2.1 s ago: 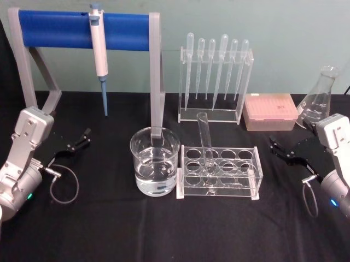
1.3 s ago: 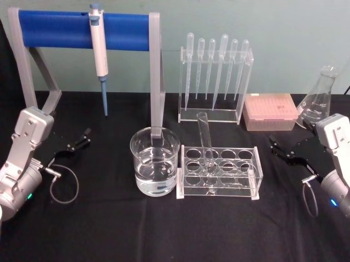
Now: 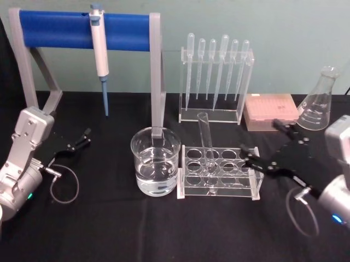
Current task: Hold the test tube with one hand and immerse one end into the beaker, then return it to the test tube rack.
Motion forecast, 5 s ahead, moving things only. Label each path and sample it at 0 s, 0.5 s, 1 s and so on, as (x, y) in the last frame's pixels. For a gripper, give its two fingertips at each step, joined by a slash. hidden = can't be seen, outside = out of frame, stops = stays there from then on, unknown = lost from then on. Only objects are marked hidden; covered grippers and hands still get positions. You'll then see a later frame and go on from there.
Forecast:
glass test tube: (207, 153) (207, 153) (207, 153) (207, 153) (208, 148) (211, 133) (217, 119) (218, 116) stops
robot's right gripper: (242, 150)/(272, 125) (205, 149)/(229, 127) (193, 146)/(213, 126) (192, 143)/(204, 131) (198, 137)/(203, 132) (204, 116)/(210, 111) (209, 101)/(215, 95) stops

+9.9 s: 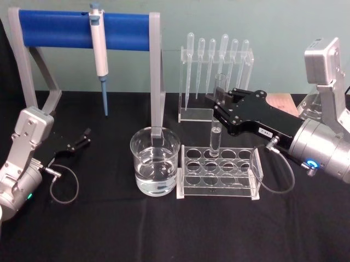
glass test tube: (218, 116) (218, 116) (218, 116) (218, 116) (217, 114) (213, 106) (185, 100) (163, 114) (159, 129) (157, 134) (157, 138)
robot's right gripper: (209, 102)/(215, 96) (209, 102)/(215, 96) (209, 102)/(215, 96) (209, 102)/(215, 96) (209, 102)/(215, 96) (208, 100)/(215, 94) (176, 84)/(182, 78) (152, 101)/(158, 95) (149, 118)/(155, 112) (147, 126)/(153, 120) (146, 131)/(152, 125)

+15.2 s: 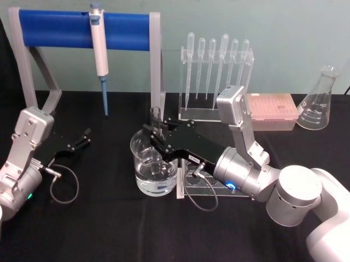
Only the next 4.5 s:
glass test tube: (156, 142) (155, 125) (159, 100) (176, 103) (194, 115) (212, 126) (216, 131) (215, 136) (213, 143) (212, 151)
robot's right gripper: (146, 130)/(152, 125) (143, 115)/(149, 109) (147, 87)/(154, 80) (176, 79)/(184, 72) (207, 104)/(214, 97) (208, 115)/(215, 109) (207, 115)/(214, 110) (207, 122)/(213, 117) (205, 131)/(211, 126) (203, 138)/(210, 133)

